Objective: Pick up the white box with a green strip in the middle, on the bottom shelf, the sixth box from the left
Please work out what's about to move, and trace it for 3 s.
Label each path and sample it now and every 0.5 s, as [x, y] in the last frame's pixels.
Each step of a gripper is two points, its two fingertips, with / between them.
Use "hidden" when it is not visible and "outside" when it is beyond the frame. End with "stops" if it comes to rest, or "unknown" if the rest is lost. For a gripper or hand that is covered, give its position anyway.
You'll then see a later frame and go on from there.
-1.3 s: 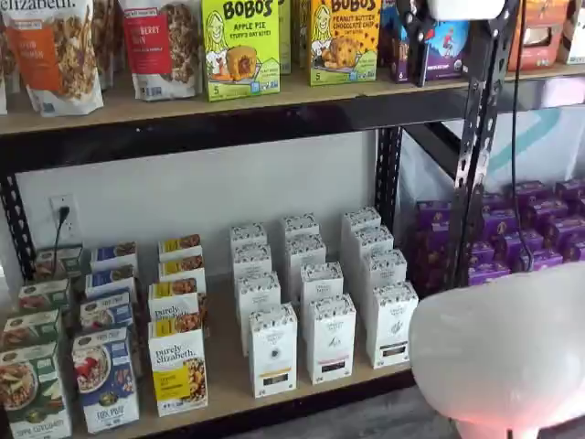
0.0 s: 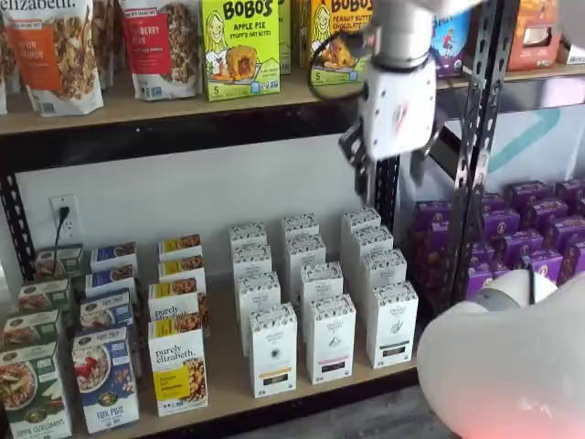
gripper: [365, 194]/[414, 179] [328, 275]/[373, 261] [328, 317]/[370, 302] [347, 338]/[386, 323] [358, 343]/[395, 329] [360, 340]/[395, 327] [352, 340]/[385, 327]

